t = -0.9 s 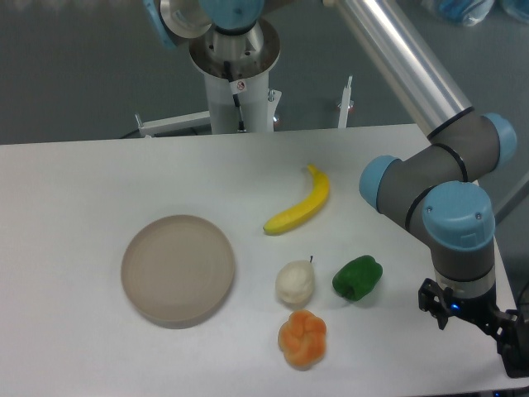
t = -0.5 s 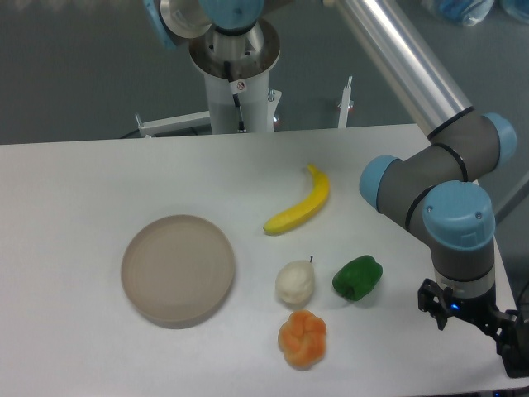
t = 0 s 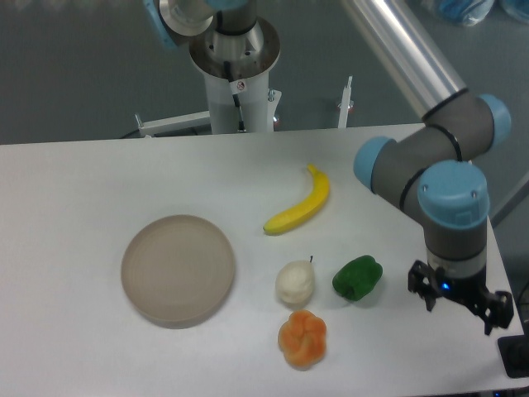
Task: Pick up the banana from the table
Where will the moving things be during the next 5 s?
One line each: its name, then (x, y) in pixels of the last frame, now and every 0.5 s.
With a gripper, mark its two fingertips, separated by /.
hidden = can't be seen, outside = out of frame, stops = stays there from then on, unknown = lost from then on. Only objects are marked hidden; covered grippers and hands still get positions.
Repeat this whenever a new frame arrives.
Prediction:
yellow banana: (303, 206) (303, 206) (303, 206) (303, 206) (303, 206) (303, 206) (301, 206) (308, 210) (351, 223) (368, 232) (384, 240)
gripper: (490, 334)/(435, 312) (430, 249)/(383, 227) (371, 230)/(329, 209) (323, 215)/(288, 194) (322, 215)/(291, 191) (321, 218)/(291, 195) (315, 214)/(301, 204) (317, 214)/(309, 208) (366, 225)/(356, 218) (399, 239)/(388, 232) (401, 241)/(389, 235)

